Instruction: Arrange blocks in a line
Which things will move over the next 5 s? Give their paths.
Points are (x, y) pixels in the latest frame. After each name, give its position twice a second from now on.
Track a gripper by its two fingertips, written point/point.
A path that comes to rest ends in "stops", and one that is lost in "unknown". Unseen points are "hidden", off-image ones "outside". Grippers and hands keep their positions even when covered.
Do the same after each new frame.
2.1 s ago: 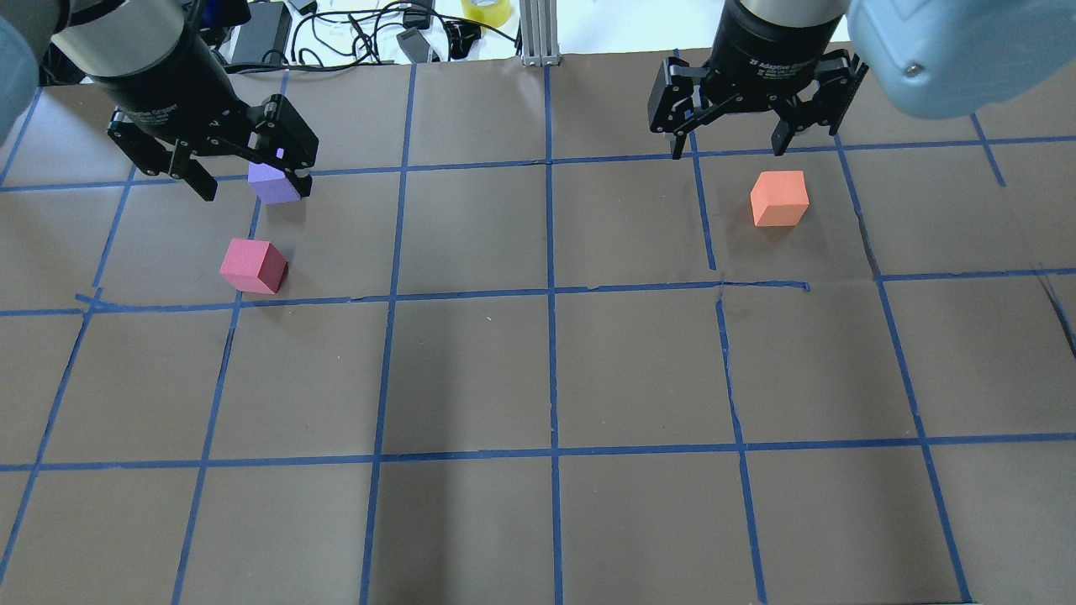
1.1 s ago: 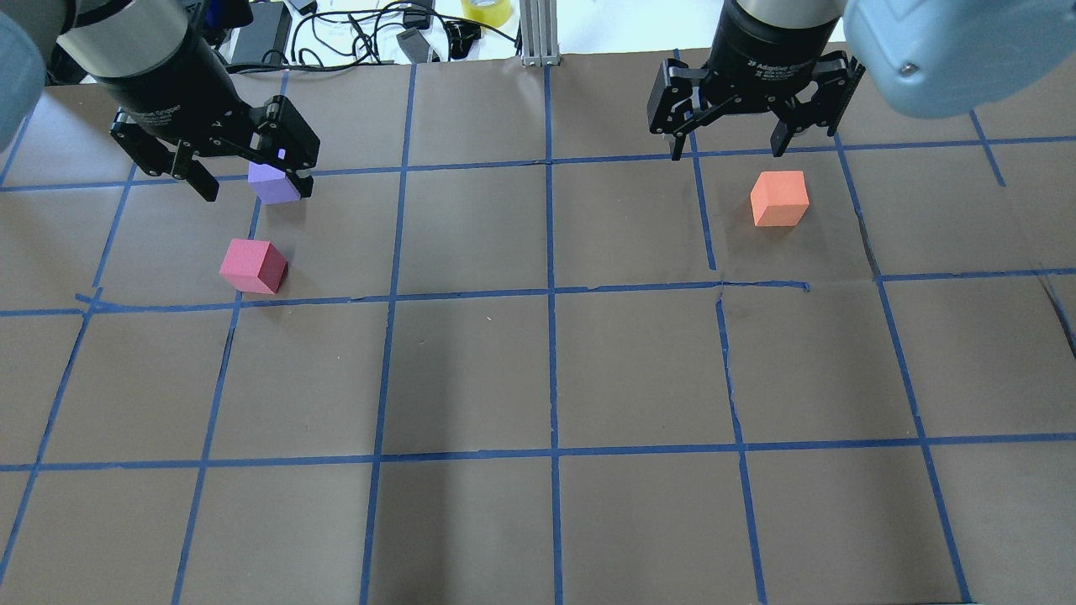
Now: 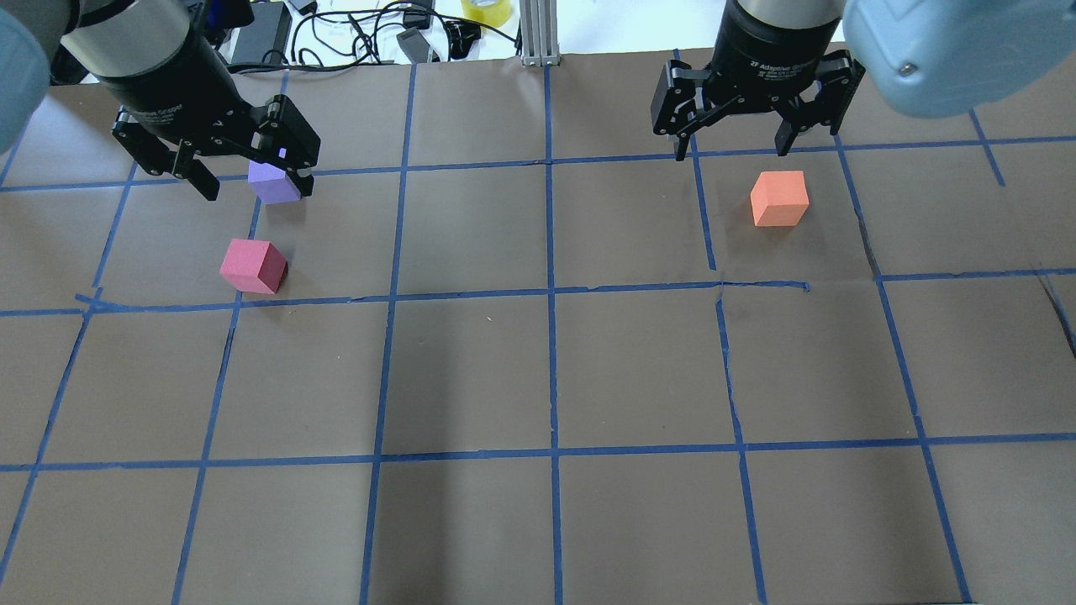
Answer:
robot's right gripper: (682, 151)/(775, 148) (685, 139)/(779, 137) (683, 131)/(777, 129) (701, 118)/(788, 119) (749, 135)/(822, 136) (756, 162)/(817, 161) (750, 179)/(805, 178) (747, 191)/(800, 189) (751, 195)/(795, 192) (755, 197)/(790, 194) (757, 183)/(792, 180)

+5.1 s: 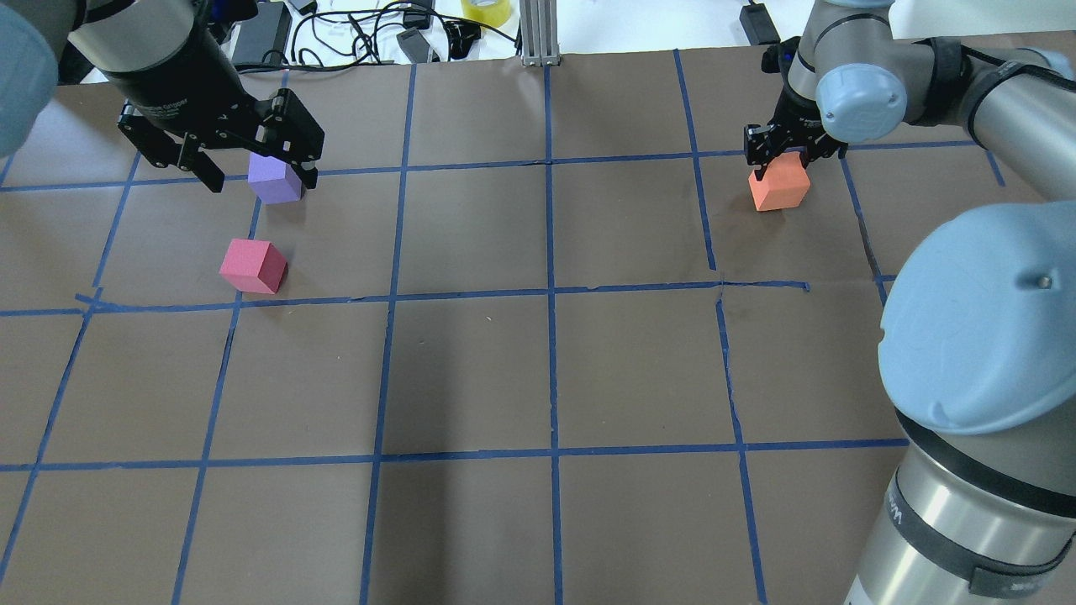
orange block: (778, 181) (735, 169) (646, 176) (600, 197) (553, 217) (533, 228) (529, 233) stops
robot's left gripper: (226, 187)/(312, 182) (222, 187)/(308, 181) (215, 185)/(301, 181) (205, 185)/(292, 180) (201, 185)/(288, 180) (195, 184)/(282, 178) (179, 184)/(266, 178) stops
robot's right gripper: (757, 179)/(792, 176) (714, 164)/(749, 163) (622, 173)/(657, 175) (551, 197)/(587, 196) (519, 216)/(554, 215) (509, 226)/(543, 225) (508, 230)/(543, 229) (507, 232)/(542, 232) (505, 231)/(541, 232) (499, 231)/(548, 233) (494, 193)/(554, 197)

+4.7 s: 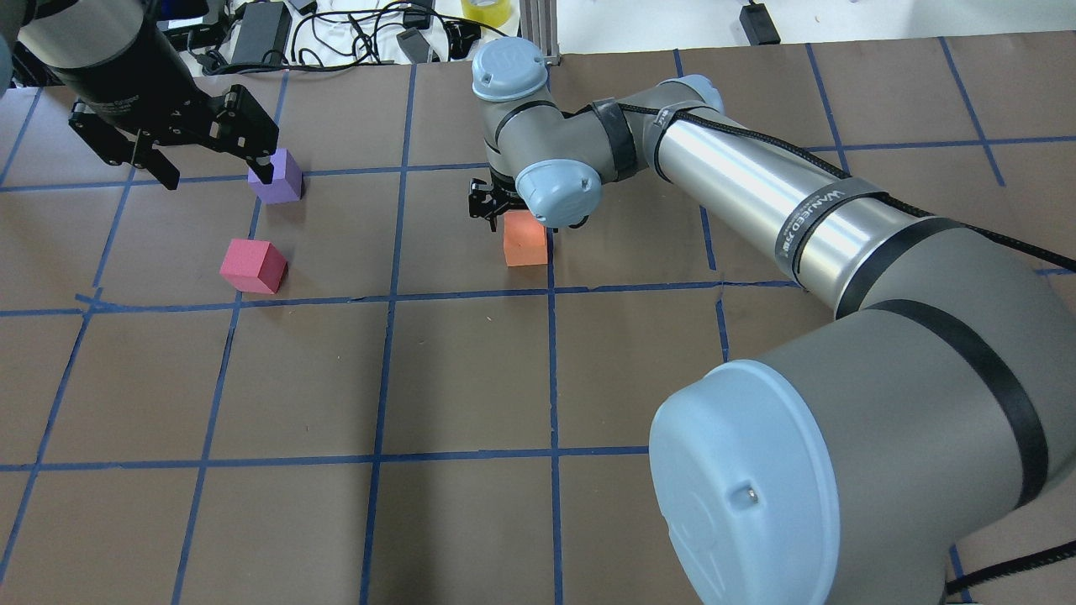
orange block: (525, 237) (525, 237) (525, 237) (525, 237) (525, 237) (525, 237) (525, 237) (514, 232) (464, 211) (383, 191) (308, 194)
robot's left gripper: (182, 184)/(268, 177) (183, 183)/(269, 176) (251, 176)/(331, 161) (387, 173)/(454, 152) (461, 195)/(520, 177) (490, 215)/(546, 201) (503, 223)/(559, 219) (506, 227)/(548, 227) (453, 200)/(487, 197) (363, 182)/(398, 176) (290, 187)/(325, 185)
robot's right gripper: (494, 225)/(551, 227) (502, 169)/(566, 173) (599, 126)/(683, 129) (665, 134)/(762, 139) stops

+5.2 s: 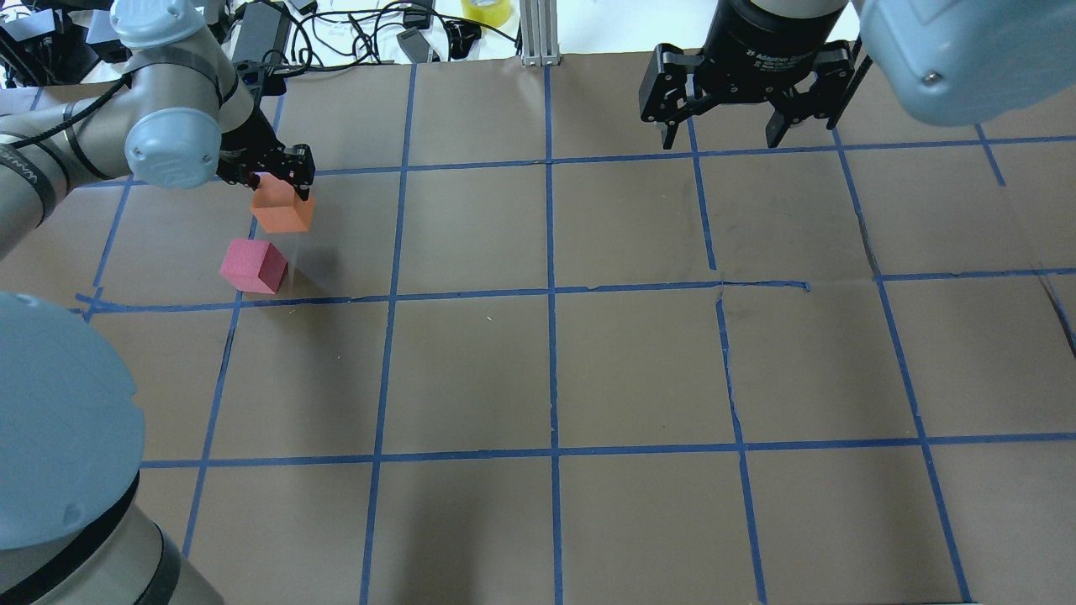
orange block: (282, 202) (263, 215) (255, 207) (256, 206) (260, 208) stops
robot's left gripper: (270, 195)/(305, 195) (251, 210)/(284, 211) (243, 203)/(275, 204) (244, 199)/(276, 199) (249, 201)/(281, 201) (253, 205)/(284, 205) (252, 207)/(283, 207) (247, 207)/(284, 207) (219, 180)/(275, 180) (201, 153)/(265, 157) (234, 129)/(307, 139)

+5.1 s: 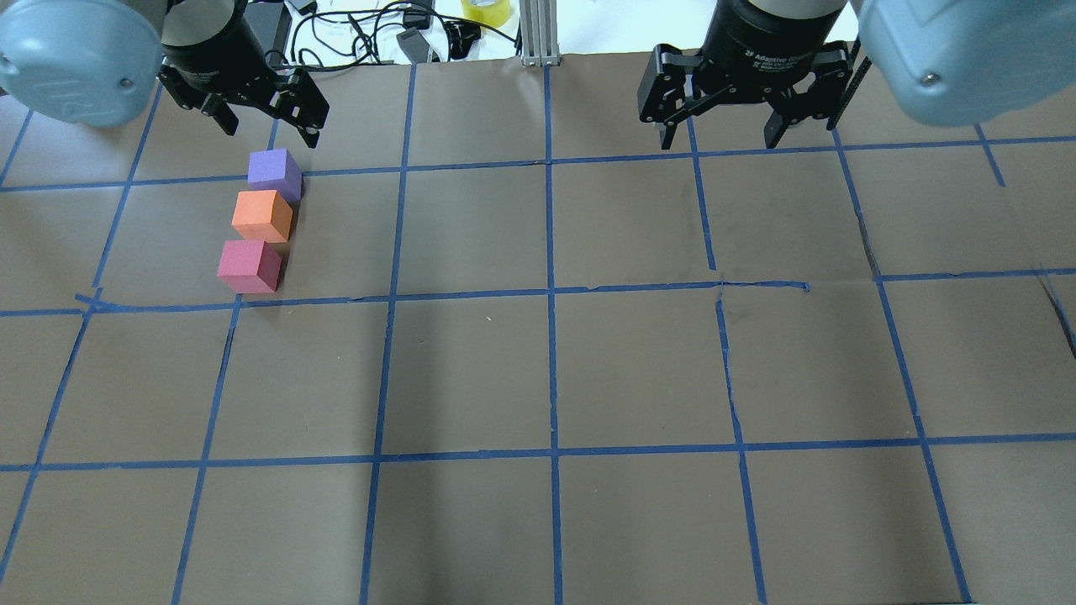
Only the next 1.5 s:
robot's left gripper: (239, 132)/(314, 141) (249, 153)/(332, 160) (238, 159)/(325, 166) (232, 158)/(320, 165)

